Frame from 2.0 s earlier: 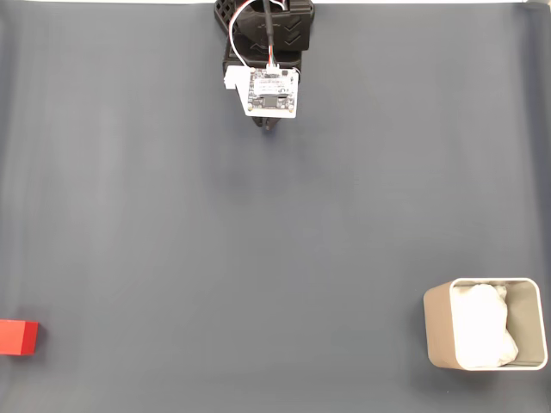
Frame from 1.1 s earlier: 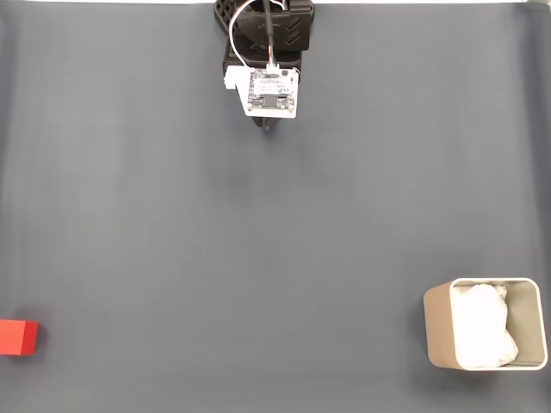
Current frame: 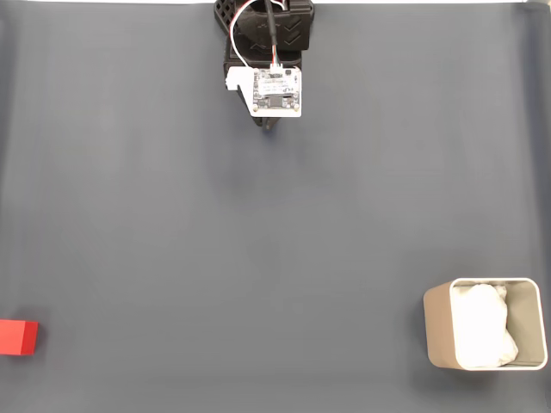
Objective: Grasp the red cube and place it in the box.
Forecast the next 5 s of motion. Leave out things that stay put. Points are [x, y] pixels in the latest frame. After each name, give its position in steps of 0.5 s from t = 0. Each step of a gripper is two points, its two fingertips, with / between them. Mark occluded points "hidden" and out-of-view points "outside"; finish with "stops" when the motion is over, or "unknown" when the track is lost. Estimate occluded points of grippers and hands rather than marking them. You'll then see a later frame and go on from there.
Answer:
black robot gripper: [261, 126]/[268, 128] [262, 143]/[270, 146] [267, 169]/[277, 169] [270, 185]/[282, 186] [195, 206]/[208, 209] [112, 236]/[122, 243] [40, 267]/[52, 281] [15, 304]/[43, 335] [0, 316]/[35, 356] [0, 318]/[49, 356] [0, 322]/[71, 357]

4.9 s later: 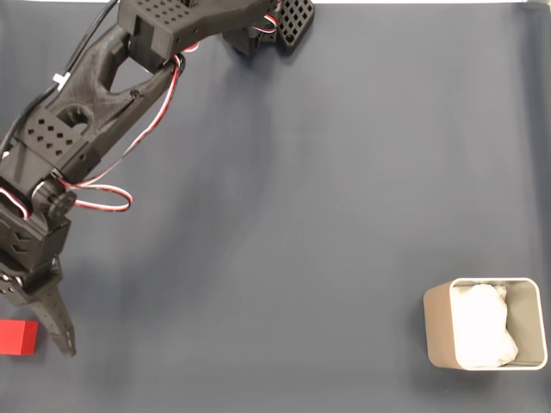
red cube: [16, 337] [16, 337] [16, 337] [16, 337] [16, 337] [17, 338] [21, 344] [26, 347] stops
black robot gripper: [0, 321]/[71, 355] [0, 328]/[70, 364] [0, 334]/[68, 373] [0, 336]/[71, 374] [0, 335]/[76, 373] [0, 335]/[80, 372] [4, 338]/[88, 378] [8, 342]/[95, 383] [11, 344]/[98, 386] [12, 344]/[84, 384] [11, 340]/[56, 371]

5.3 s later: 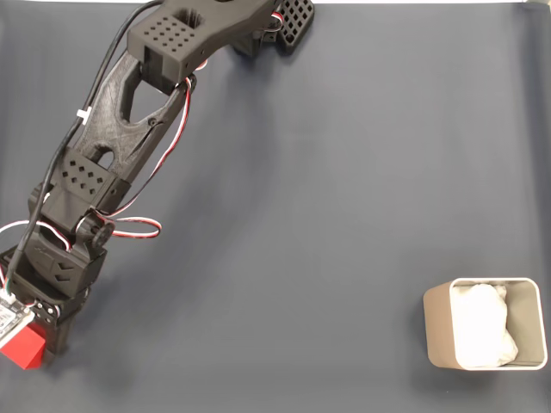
red cube: [24, 346] [51, 349] [132, 355] [264, 370] [375, 342] [487, 314] [525, 298] [527, 303] [525, 310] [523, 315] [521, 320]
black robot gripper: [9, 337]/[47, 362] [32, 343]/[76, 367] [110, 353]/[160, 369] [239, 373]/[290, 373] [349, 351]/[398, 339] [459, 330]/[506, 305] [501, 316]/[544, 287] [502, 321]/[546, 292] [499, 328]/[543, 298] [496, 333]/[541, 303] [494, 338]/[539, 307]

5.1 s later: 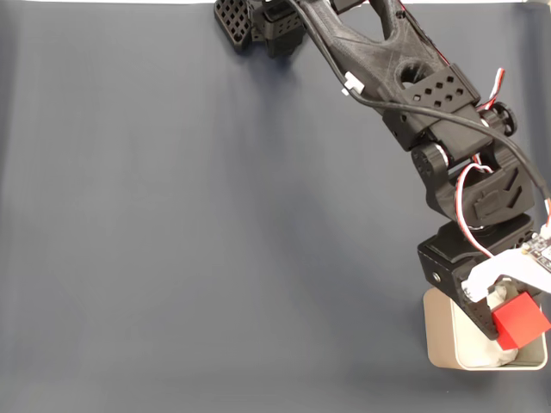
red cube: [521, 321] [519, 323] [519, 323] [508, 324] [480, 329] [469, 330] stops
black robot gripper: [493, 339]/[539, 308] [492, 340]/[537, 310] [492, 340]/[537, 310] [491, 339]/[540, 306] [488, 336]/[545, 295] [487, 335]/[548, 291] [487, 335]/[546, 293] [471, 331]/[494, 319] [390, 323]/[402, 320] [321, 274]/[333, 273] [269, 219]/[281, 220]

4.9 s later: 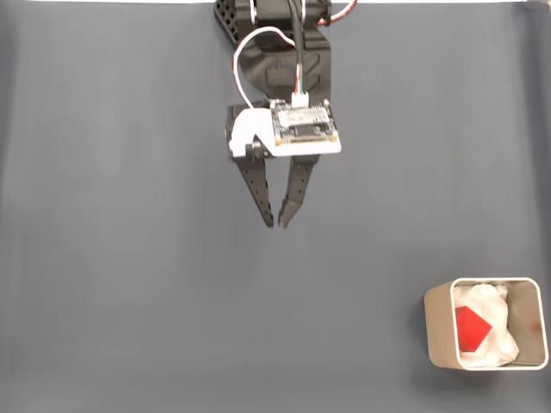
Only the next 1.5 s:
black robot gripper: [270, 226]/[282, 227] [266, 188]/[277, 189] [264, 160]/[273, 162] [262, 132]/[269, 135]

